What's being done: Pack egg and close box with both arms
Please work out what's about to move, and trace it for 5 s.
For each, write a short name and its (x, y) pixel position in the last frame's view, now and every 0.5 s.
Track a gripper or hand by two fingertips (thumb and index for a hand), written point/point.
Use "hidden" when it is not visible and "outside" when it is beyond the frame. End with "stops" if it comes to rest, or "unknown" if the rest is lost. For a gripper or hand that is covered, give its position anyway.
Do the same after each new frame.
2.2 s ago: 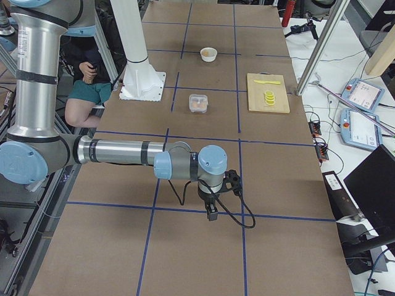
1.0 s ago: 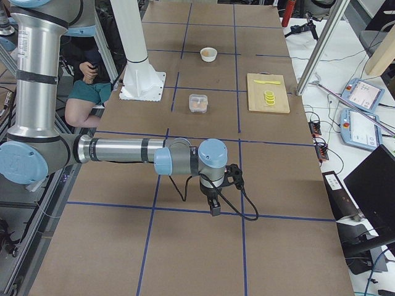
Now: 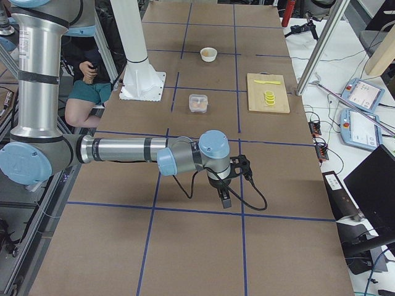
robot's left gripper: outside outside outside (236, 4)/(230, 8) (229, 20)/(225, 23) (220, 36)/(217, 40) (214, 44)/(210, 48) (211, 46)/(206, 51) (213, 46)/(207, 51) stops

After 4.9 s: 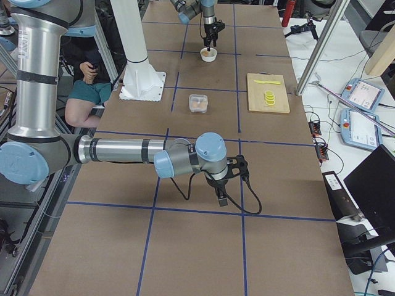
robot's left gripper: (214, 49)/(209, 53) (214, 49)/(208, 54) (213, 50)/(207, 54) (212, 51)/(206, 55) (211, 52)/(205, 56) (210, 53)/(204, 58) (209, 54)/(203, 59) (208, 55)/(203, 59) (209, 55)/(204, 58) (212, 52)/(207, 55) (217, 50)/(213, 53)

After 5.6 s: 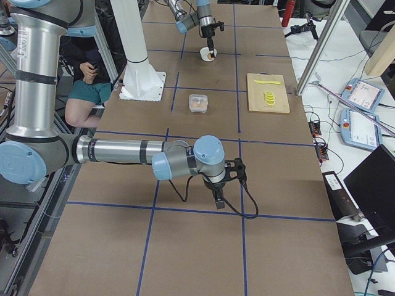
brown egg: (210, 56) (204, 67) (198, 78) (192, 89) (194, 91) (195, 93) (197, 96) (198, 99) stops
hand on the left: (94, 67)/(97, 71) (90, 72)/(93, 76) (86, 76)/(89, 82) (82, 81)/(85, 88) (88, 92)/(90, 98) (93, 101)/(94, 106) (92, 99)/(92, 104) (91, 98)/(90, 103) (88, 102)/(87, 107) (86, 105)/(84, 110) (86, 107)/(83, 112)
hand on the right: (88, 76)/(85, 81) (89, 77)/(87, 83) (89, 78)/(90, 84) (90, 79)/(93, 86) (92, 89)/(95, 96) (93, 97)/(97, 104) (94, 91)/(97, 98) (94, 88)/(96, 96) (93, 95)/(92, 103) (89, 98)/(91, 106) (88, 100)/(93, 108)
robot's left gripper: (213, 61)/(212, 60) (200, 75)/(201, 72) (196, 86)/(196, 83) (195, 93)/(195, 91) (197, 95)/(197, 93) (198, 97)/(198, 95) (198, 98)/(199, 96) (198, 98)/(199, 96) (198, 97)/(199, 94) (199, 92)/(200, 88) (202, 89)/(202, 85)

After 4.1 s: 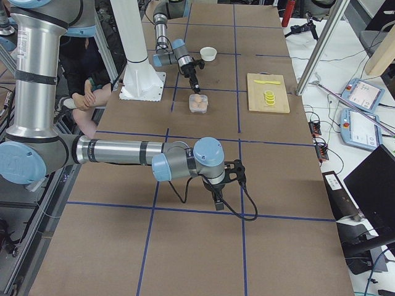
hand on the right: (93, 96)/(91, 104) (89, 99)/(91, 106) (90, 100)/(94, 108) (100, 100)/(101, 107) (99, 101)/(100, 108) (98, 102)/(99, 109) (98, 103)/(99, 110) outside outside outside outside
robot's left gripper: (198, 97)/(199, 93) (200, 92)/(201, 87) (202, 88)/(202, 84) (208, 72)/(205, 72) (228, 44)/(223, 49) (241, 17)/(235, 24) (237, 5)/(234, 11) outside/(224, 0) outside stops
robot's right gripper: (215, 185)/(220, 206) (216, 184)/(220, 206) (216, 184)/(221, 205) (216, 184)/(220, 205) (215, 184)/(219, 206) (215, 186)/(219, 207) (215, 184)/(219, 206) (218, 175)/(222, 196) (216, 139)/(217, 156) (209, 113)/(209, 127) (204, 91)/(203, 104)

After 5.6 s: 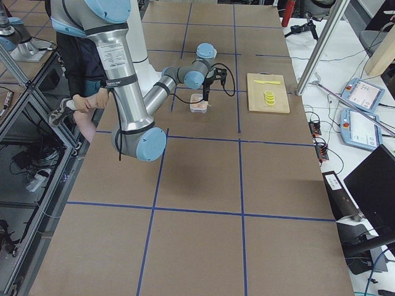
robot's right gripper: (208, 89)/(207, 102) (217, 107)/(218, 119) (224, 145)/(230, 159) (213, 189)/(220, 209) (203, 203)/(207, 225) (203, 206)/(207, 229) (203, 207)/(206, 229) (201, 207)/(205, 230) stops

